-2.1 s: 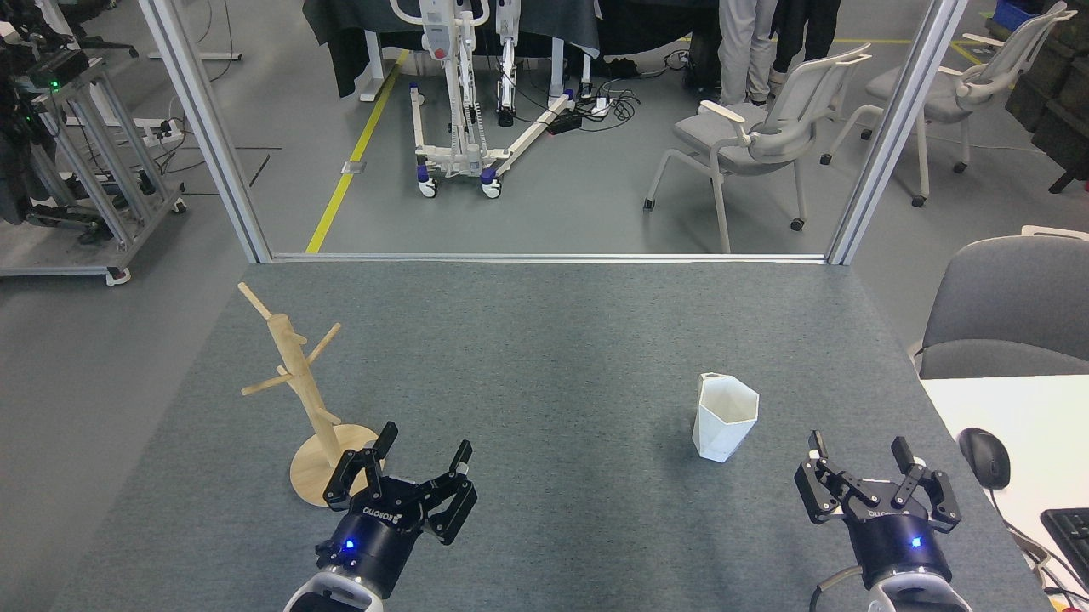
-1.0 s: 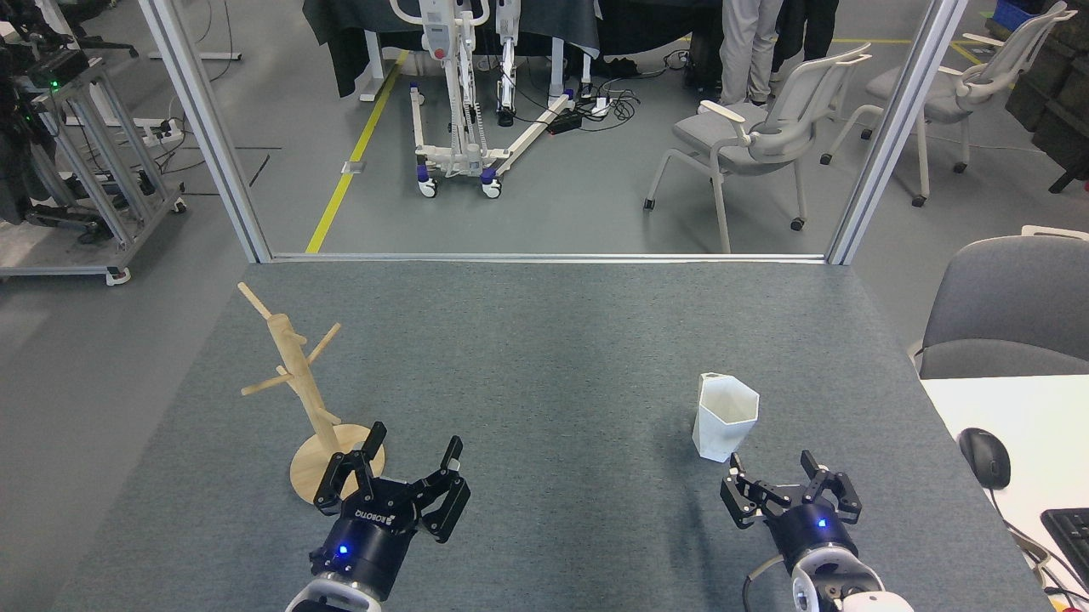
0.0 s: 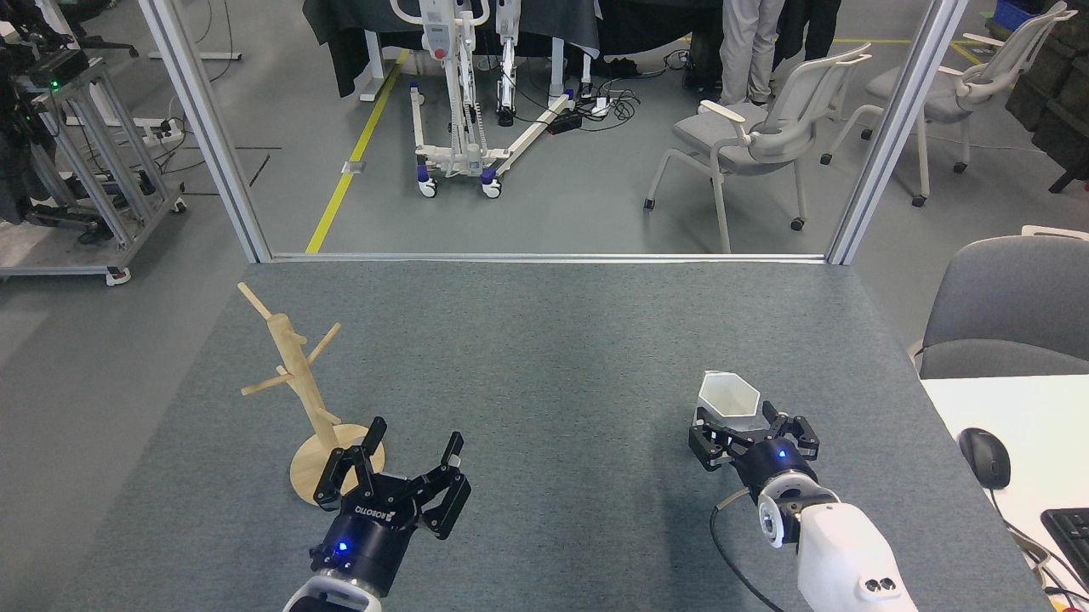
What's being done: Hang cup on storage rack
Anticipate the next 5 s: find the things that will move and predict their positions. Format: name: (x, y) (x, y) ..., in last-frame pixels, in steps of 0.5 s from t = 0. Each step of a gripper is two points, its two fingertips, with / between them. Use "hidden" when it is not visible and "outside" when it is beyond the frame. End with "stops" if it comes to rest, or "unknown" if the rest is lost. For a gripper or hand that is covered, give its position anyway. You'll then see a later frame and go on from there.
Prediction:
white hexagonal cup: (727, 415) (718, 415) (712, 413) (749, 369) (709, 341) (626, 309) (580, 319) (562, 329) (552, 336) (539, 342) (535, 341)
robot's left gripper: (375, 414)/(446, 425) (378, 412)/(449, 424) (380, 414)/(450, 425) (381, 414)/(452, 426) (383, 422)/(454, 435) (468, 439)/(534, 464) (518, 403)/(583, 426) (526, 373)/(590, 394) (525, 365)/(588, 385) (524, 347)/(586, 366) (531, 338)/(570, 348)
robot's right gripper: (761, 409)/(702, 417) (746, 398)/(689, 406) (710, 392)/(705, 392) (748, 340)/(747, 341) (713, 302)/(713, 302) (619, 269)/(618, 269) (578, 290)/(573, 291) (564, 294)/(557, 295) (554, 302)/(548, 303) (537, 308)/(530, 309) (549, 309)/(506, 315)

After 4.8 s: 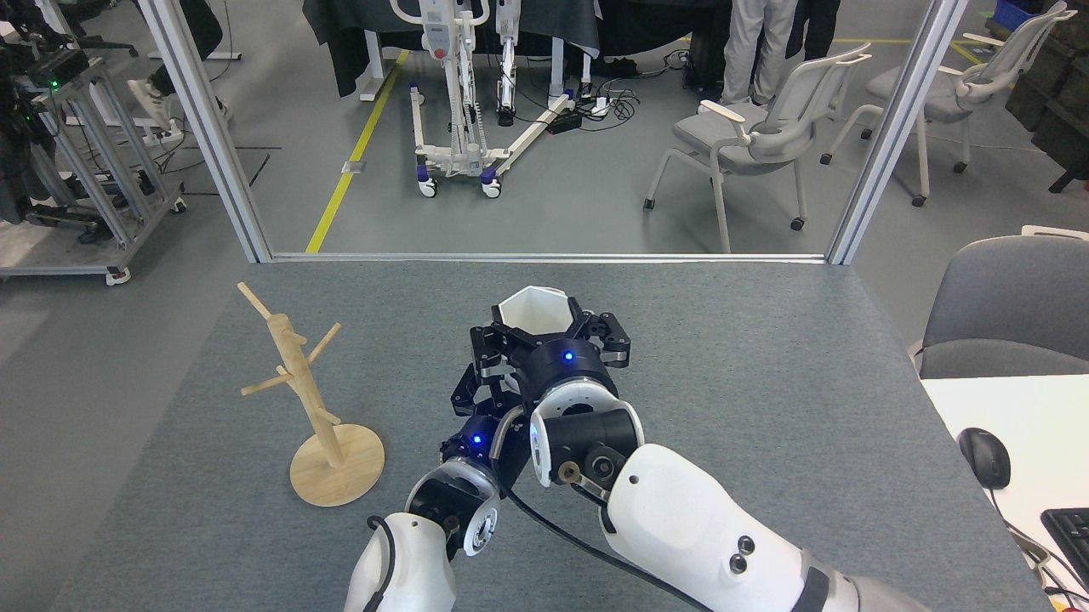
white hexagonal cup: (534, 342) (536, 340) (542, 334) (549, 336) (549, 341) (520, 346) (417, 373) (270, 435) (253, 427) (222, 427) (265, 418)
robot's left gripper: (523, 341)/(578, 356) (548, 339)/(549, 340) (561, 334)/(561, 334) (573, 339)/(573, 339) (571, 345)/(571, 345) (542, 337)/(542, 337) (460, 353)/(460, 353) (253, 424)/(253, 424) (226, 426)/(226, 426) (195, 428)/(195, 428) (237, 414)/(237, 414)
robot's right gripper: (530, 310)/(523, 311) (566, 311)/(495, 320) (575, 301)/(495, 312) (592, 271)/(509, 283) (699, 173)/(613, 175) (795, 314)/(725, 318) (851, 442)/(781, 442) (864, 450)/(793, 446) stops

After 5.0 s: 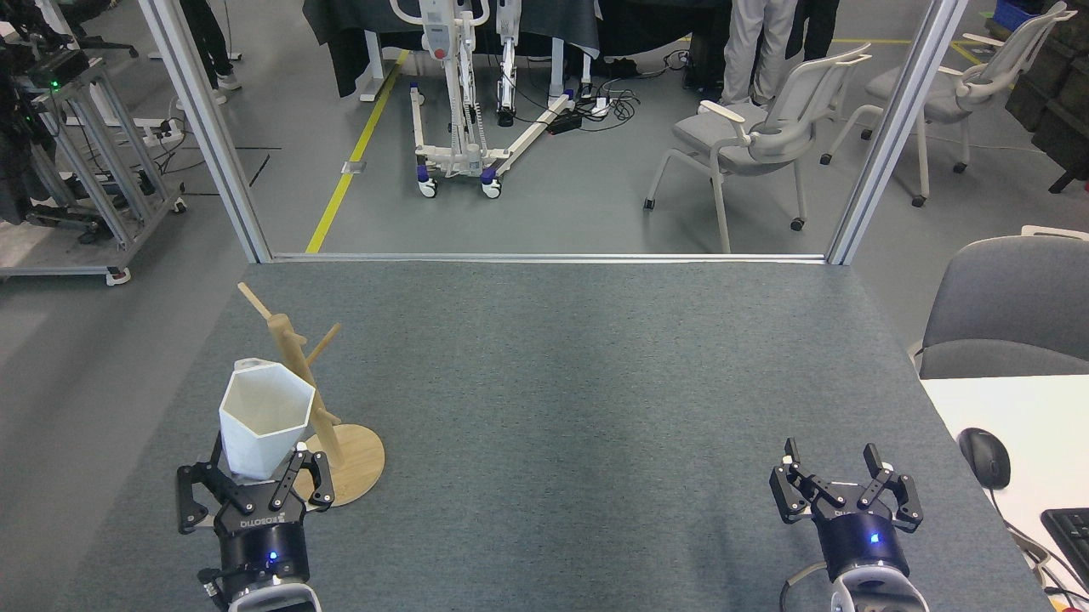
white hexagonal cup: (265, 418) (260, 408) (243, 421) (252, 418) (265, 420) (269, 417) (228, 421) (226, 412) (234, 411) (242, 416) (250, 418)
robot's left gripper: (237, 415)/(237, 415) (231, 405)/(231, 405) (215, 421)/(215, 421) (222, 418)/(222, 418) (236, 420)/(236, 420) (239, 416)/(239, 416) (207, 424)/(207, 424) (204, 417)/(204, 417) (211, 414)/(211, 414) (218, 420)/(218, 420) (222, 422)/(232, 420)

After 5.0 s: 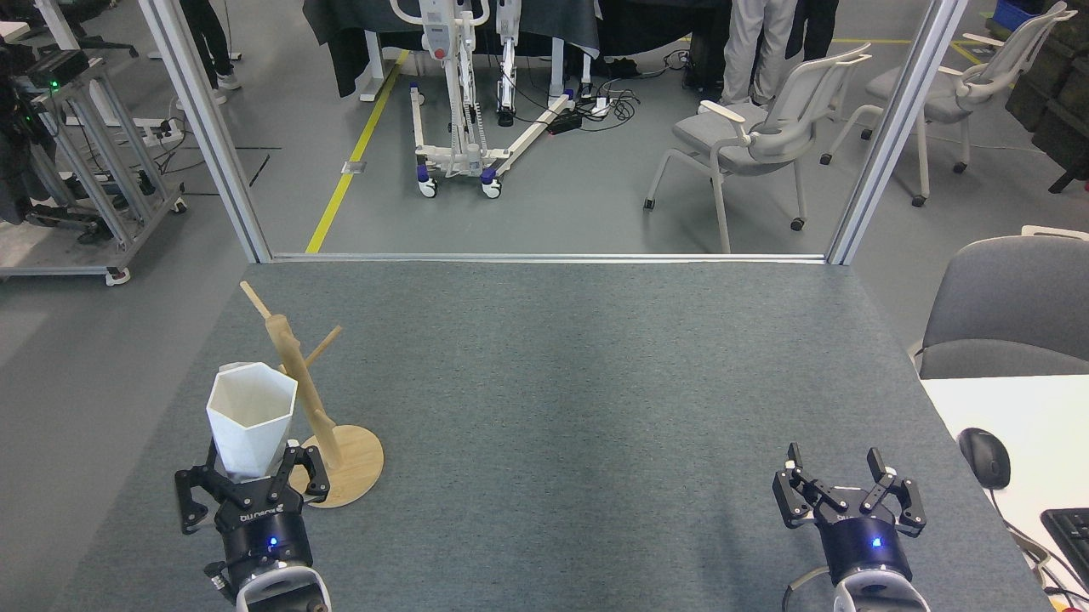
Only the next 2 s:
white hexagonal cup: (250, 418) (262, 422) (274, 425) stops
robot's left gripper: (221, 422)/(233, 419) (199, 437)/(283, 422) (216, 443)/(297, 431) (254, 499)/(331, 493) (464, 467)/(534, 496)
robot's right gripper: (866, 455)/(794, 453) (866, 455)/(794, 453) (866, 456)/(794, 453) (867, 439)/(794, 438) (890, 418)/(813, 414)

